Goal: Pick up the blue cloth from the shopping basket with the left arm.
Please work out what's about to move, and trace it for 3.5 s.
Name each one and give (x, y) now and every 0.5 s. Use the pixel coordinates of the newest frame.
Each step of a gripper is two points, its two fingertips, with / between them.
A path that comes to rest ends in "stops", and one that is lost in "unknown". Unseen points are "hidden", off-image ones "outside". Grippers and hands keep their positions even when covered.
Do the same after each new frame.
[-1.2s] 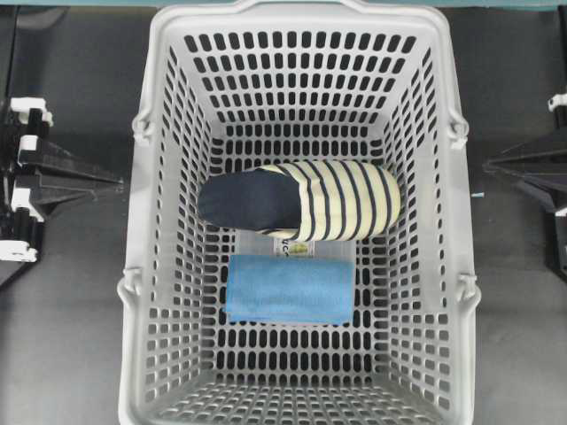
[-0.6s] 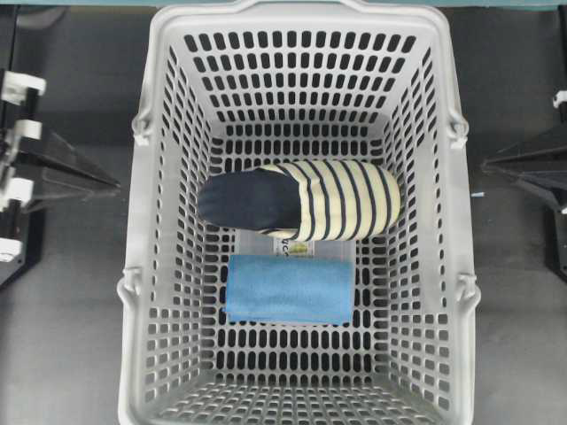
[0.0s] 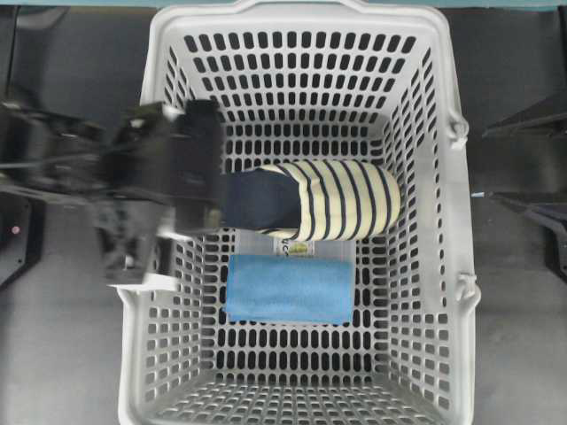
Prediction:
blue cloth: (289, 289) (289, 289) (289, 289) (285, 294) (282, 277) (294, 269) (307, 262) (320, 255)
robot's left gripper: (247, 215)/(245, 230) (311, 237)/(304, 308) (317, 259)/(311, 323) (305, 279)/(302, 304) (318, 270)/(316, 288) (309, 240)/(306, 262) (314, 243)/(311, 264) (328, 247)/(325, 269)
robot's right gripper: (506, 215)/(501, 134) (507, 215)/(502, 134) (510, 214)/(504, 133) (511, 215)/(505, 134) (517, 214)/(510, 133) stops

